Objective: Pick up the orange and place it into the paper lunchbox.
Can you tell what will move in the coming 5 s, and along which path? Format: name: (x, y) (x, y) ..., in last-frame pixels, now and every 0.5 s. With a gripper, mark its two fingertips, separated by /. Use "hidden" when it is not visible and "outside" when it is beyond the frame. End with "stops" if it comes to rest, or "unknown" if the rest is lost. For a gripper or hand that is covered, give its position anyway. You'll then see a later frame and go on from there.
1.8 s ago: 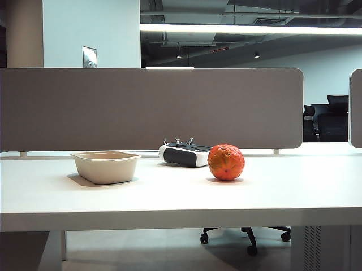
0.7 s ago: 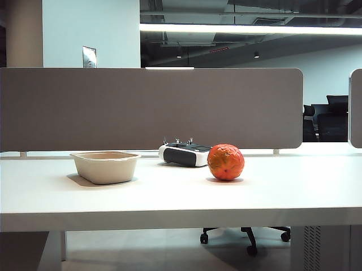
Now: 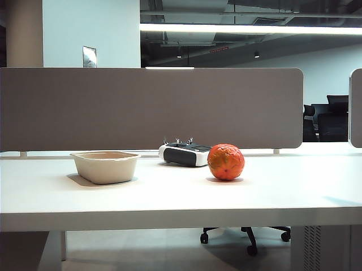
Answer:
orange: (226, 162) (226, 162) (226, 162) (226, 162) (226, 162) (225, 162) (225, 162) (225, 163) (226, 163) (227, 163) (173, 129)
robot's left gripper: outside (22, 4)/(22, 4) outside outside outside outside outside outside outside outside (13, 5)/(13, 5)
robot's right gripper: outside outside (226, 9)/(266, 25) (216, 37)/(253, 46) (204, 95)/(235, 99) (198, 130)/(227, 132) (201, 153)/(231, 154) (204, 158)/(234, 158) (204, 161)/(235, 160) (208, 162)/(232, 161) (156, 99)/(180, 102)

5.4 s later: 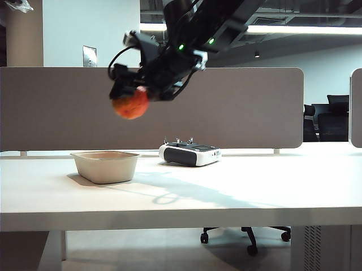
orange: (130, 102) (111, 133) (106, 155) (105, 160) (107, 161) stops
robot's left gripper: (13, 5)/(13, 5) (13, 5)/(13, 5) (13, 5)/(13, 5) (13, 5)/(13, 5) (13, 5)/(13, 5) (17, 3)/(17, 3) (8, 3)/(8, 3) outside outside outside outside
robot's right gripper: (110, 98)/(135, 101) (91, 129)/(117, 130) (84, 141)/(118, 141) (84, 140)/(117, 141) (124, 109)/(124, 109) (179, 42)/(179, 42) outside outside outside outside outside

